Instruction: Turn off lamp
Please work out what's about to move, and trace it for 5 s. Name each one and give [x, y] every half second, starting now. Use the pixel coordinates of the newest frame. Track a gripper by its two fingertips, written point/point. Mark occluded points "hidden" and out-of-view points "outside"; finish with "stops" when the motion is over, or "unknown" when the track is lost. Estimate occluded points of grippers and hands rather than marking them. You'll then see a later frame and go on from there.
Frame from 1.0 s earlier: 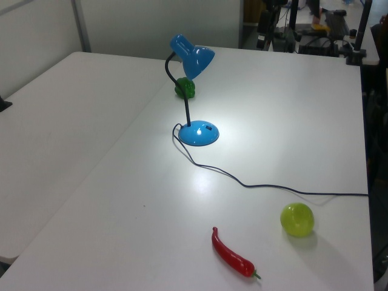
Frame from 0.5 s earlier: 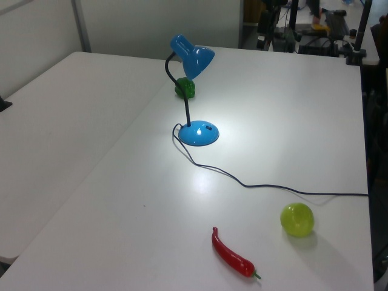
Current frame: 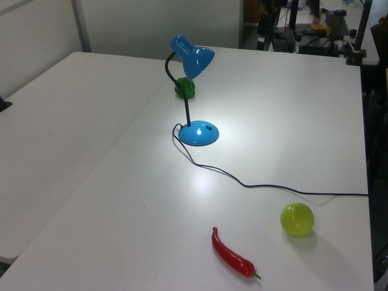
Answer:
gripper: [266, 43]/[259, 50] [264, 51]/[262, 54] [264, 58]/[264, 58] [267, 68]/[267, 68] [252, 87]/[252, 87] [232, 106]/[232, 106] [217, 114]/[217, 114] [214, 121]/[213, 121] [212, 125]/[212, 125] [210, 126]/[210, 126] [210, 128]/[210, 128]

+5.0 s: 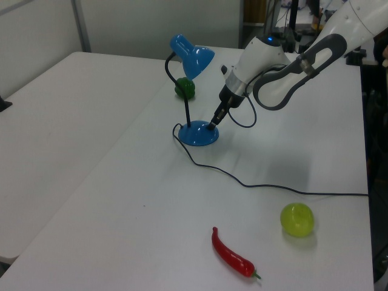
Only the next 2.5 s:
gripper: [210, 128]/[210, 128] [210, 128]/[210, 128] [217, 130]/[217, 130] [235, 122]/[234, 122] [255, 91]/[250, 99] [270, 60]/[264, 69]

